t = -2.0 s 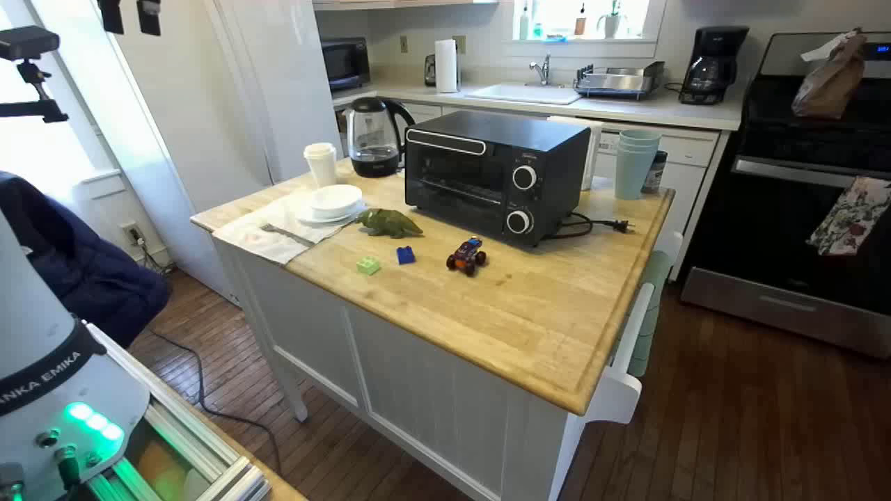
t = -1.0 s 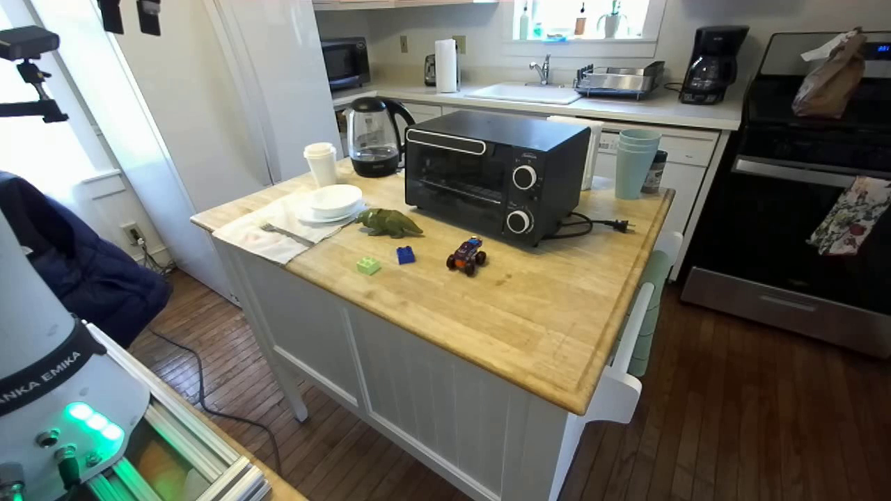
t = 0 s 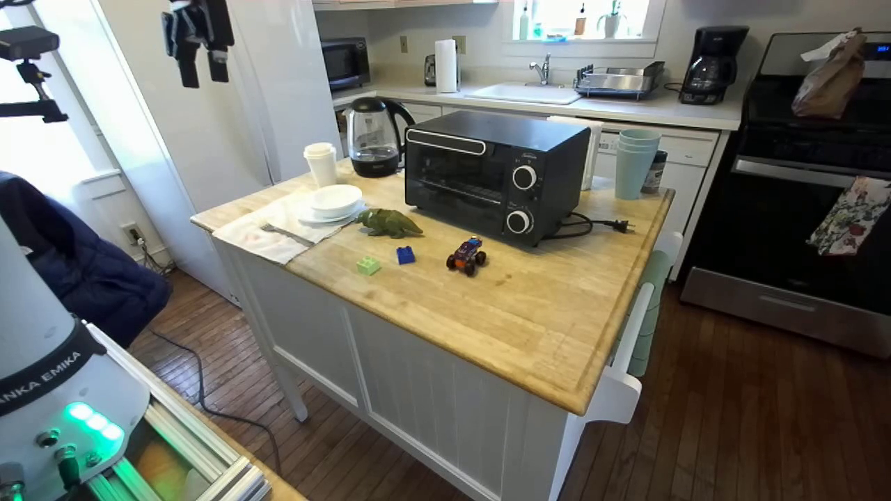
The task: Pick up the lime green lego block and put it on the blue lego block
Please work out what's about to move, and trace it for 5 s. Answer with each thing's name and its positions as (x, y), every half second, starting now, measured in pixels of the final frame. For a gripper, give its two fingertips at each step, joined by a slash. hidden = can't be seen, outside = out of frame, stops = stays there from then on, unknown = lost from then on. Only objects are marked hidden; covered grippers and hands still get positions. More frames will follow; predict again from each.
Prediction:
gripper: (222, 81)/(196, 87) (270, 130)/(243, 130) (272, 134)/(246, 133) (286, 161)/(257, 163) (321, 193)/(285, 195) (338, 209)/(299, 207) (338, 211)/(300, 208) (345, 239)/(311, 232) (354, 261)/(322, 252) (363, 269)/(330, 259) (367, 269)/(334, 259)

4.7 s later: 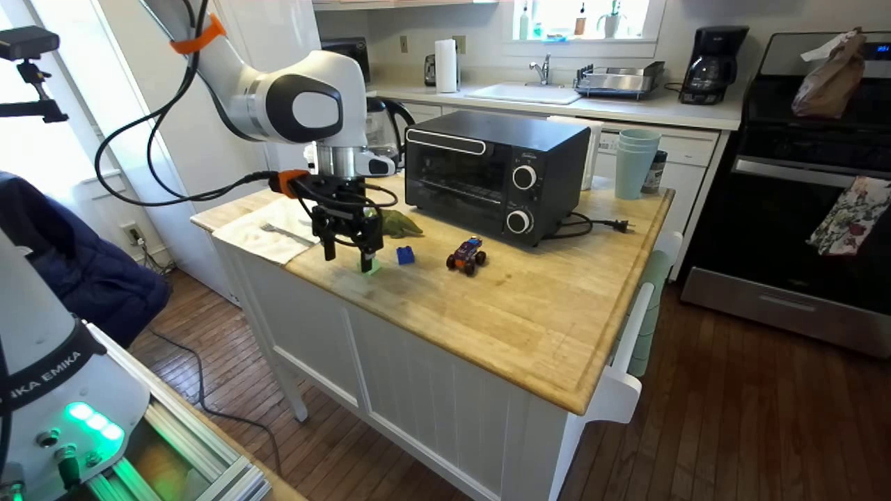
lime green lego block: (369, 266) (369, 266) (369, 266) (369, 266) (369, 266) (368, 266) (370, 265) (378, 250) (387, 243) stops
gripper: (367, 269)/(333, 259) (367, 269)/(334, 259) (377, 264)/(344, 254) (380, 265)/(347, 256) (383, 263)/(352, 255) (378, 265)/(360, 260) (377, 264)/(364, 261) (386, 250)/(373, 246) (396, 241)/(384, 236) stops

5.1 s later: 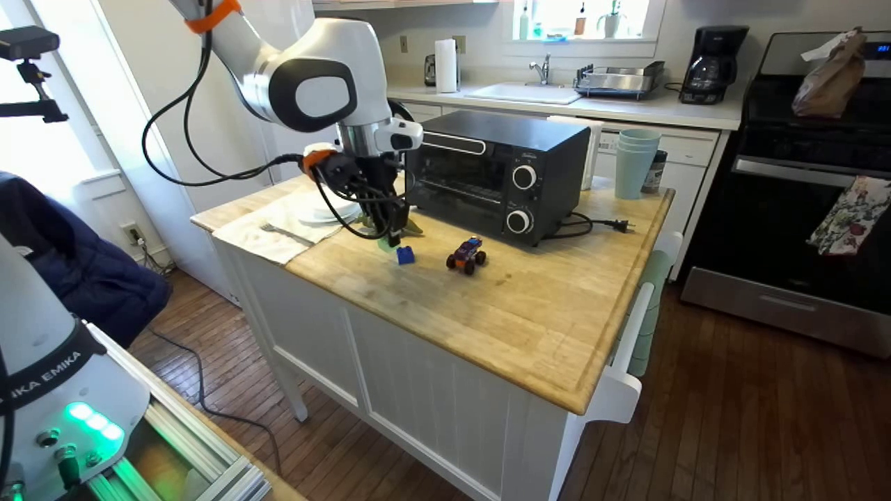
gripper: (395, 244)/(385, 238) (394, 245)/(386, 238) (404, 243)/(397, 235) (407, 247)/(401, 239) stops

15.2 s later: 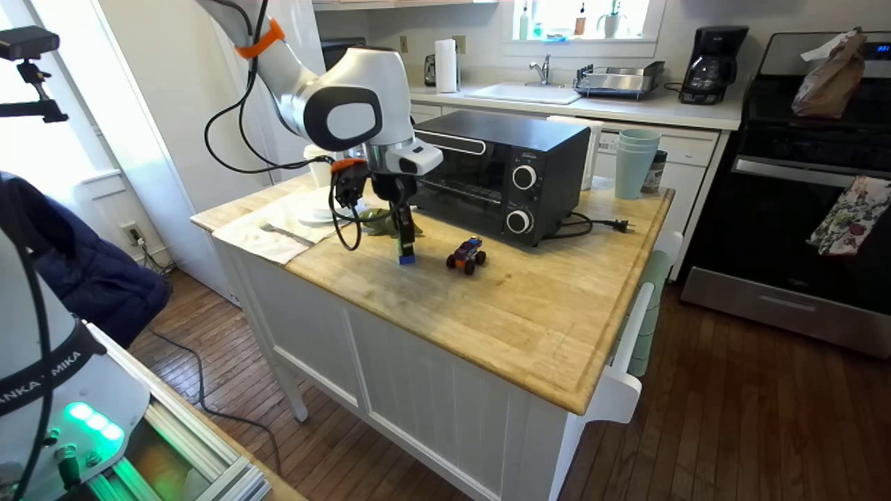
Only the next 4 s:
gripper: (408, 254)/(405, 245) (409, 253)/(407, 245) (410, 253)/(407, 245) (410, 253)/(407, 245) (409, 263)/(402, 245) (413, 259)/(404, 238) (422, 237)/(408, 217) (419, 206)/(403, 187) (417, 196)/(400, 176)

